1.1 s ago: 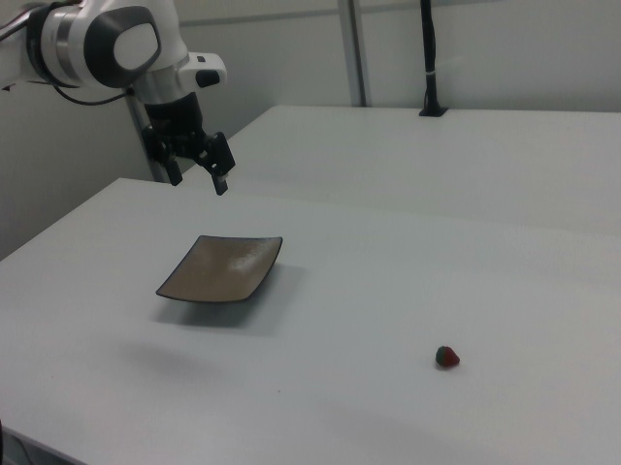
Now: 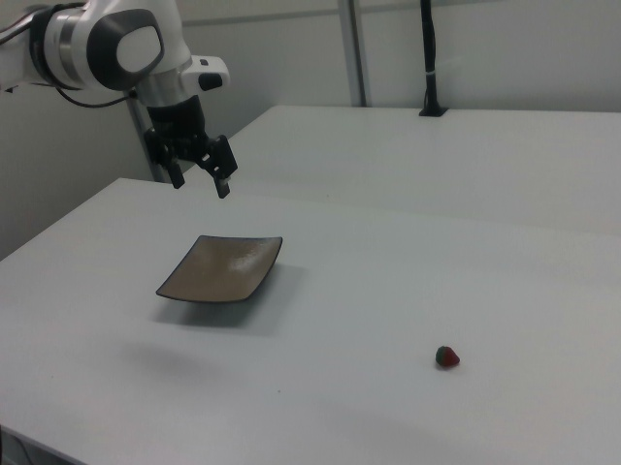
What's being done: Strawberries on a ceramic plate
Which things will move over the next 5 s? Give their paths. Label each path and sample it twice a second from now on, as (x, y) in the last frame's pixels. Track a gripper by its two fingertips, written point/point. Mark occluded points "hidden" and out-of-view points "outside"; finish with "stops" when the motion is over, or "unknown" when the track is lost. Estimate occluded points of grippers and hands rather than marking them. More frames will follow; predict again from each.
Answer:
red strawberry: (447, 357) (447, 357) (447, 357) (447, 357) (447, 357) (447, 357) (428, 339) (409, 320) (363, 288) (289, 247) (258, 249)
gripper: (223, 195)/(182, 186) (276, 209)/(235, 198) (356, 250)/(308, 240) (421, 297)/(372, 288) (453, 340)/(403, 333) (464, 355)/(418, 349) (455, 360)/(436, 358) (447, 351)/(428, 349) (367, 283)/(348, 281) (285, 247)/(269, 246) (237, 244)/(224, 241)

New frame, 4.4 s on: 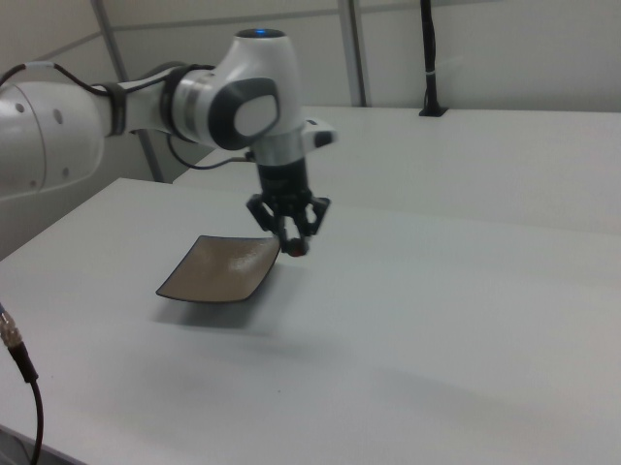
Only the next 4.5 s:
red strawberry: (296, 247) (265, 249) (234, 251) (225, 263) (222, 274) stops
gripper: (306, 252)/(289, 251) (241, 244)/(226, 241) (234, 254)/(221, 250) (227, 267)/(215, 262) (233, 272)/(204, 261) (228, 245)/(192, 237) (206, 203)/(167, 196) (210, 185)/(170, 176) (214, 189)/(171, 182) (218, 190)/(174, 184)

